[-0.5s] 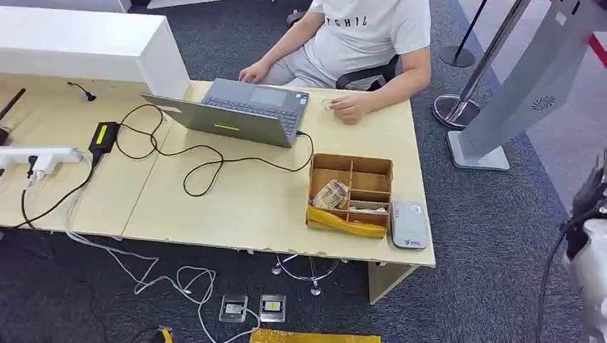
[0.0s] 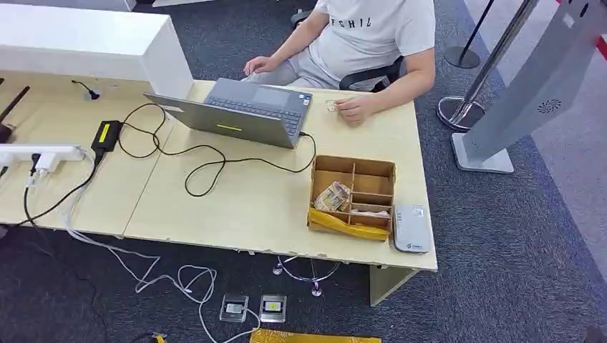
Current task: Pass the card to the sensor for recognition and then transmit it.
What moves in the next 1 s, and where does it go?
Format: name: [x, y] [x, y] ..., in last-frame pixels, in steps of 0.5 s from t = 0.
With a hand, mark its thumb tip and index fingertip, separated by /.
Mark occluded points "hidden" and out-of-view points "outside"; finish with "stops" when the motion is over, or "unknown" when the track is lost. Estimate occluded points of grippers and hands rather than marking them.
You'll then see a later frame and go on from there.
left hand: [256, 71]/[249, 74] [281, 63]/[273, 67] [279, 85]/[268, 91]

